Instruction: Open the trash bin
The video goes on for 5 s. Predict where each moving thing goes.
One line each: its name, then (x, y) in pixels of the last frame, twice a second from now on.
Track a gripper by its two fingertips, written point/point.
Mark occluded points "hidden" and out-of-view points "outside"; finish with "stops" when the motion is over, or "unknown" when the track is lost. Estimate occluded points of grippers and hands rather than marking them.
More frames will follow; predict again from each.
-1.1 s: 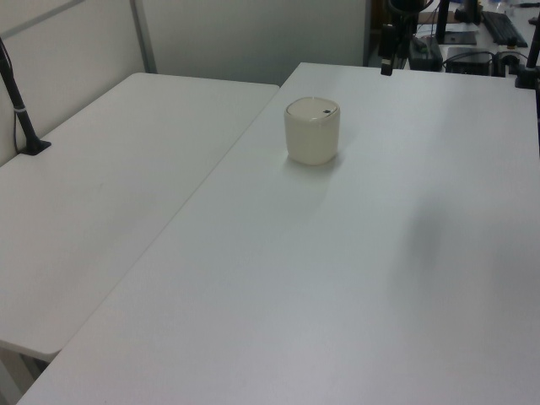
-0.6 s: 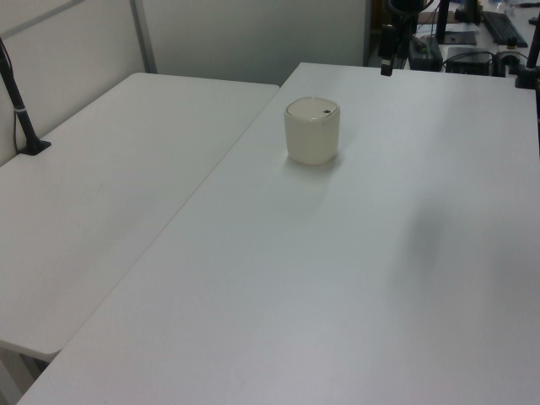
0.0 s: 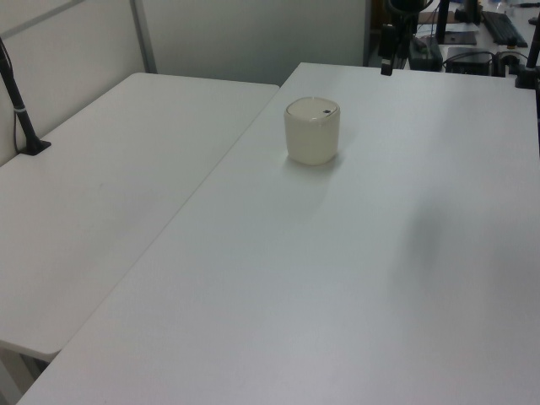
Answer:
cream trash bin lid: (312, 108) (312, 108) (312, 108) (312, 108) (312, 108) (312, 109) (305, 98) (298, 87) stops
gripper: (401, 58)/(386, 74) (388, 63)/(364, 75) (346, 70)/(321, 72) (319, 92)/(318, 92) (317, 107)/(317, 107) (320, 111)/(319, 111) (320, 92)/(320, 92) (346, 49)/(344, 50) (377, 52)/(366, 54) (402, 49)/(376, 60) (399, 50)/(385, 65)

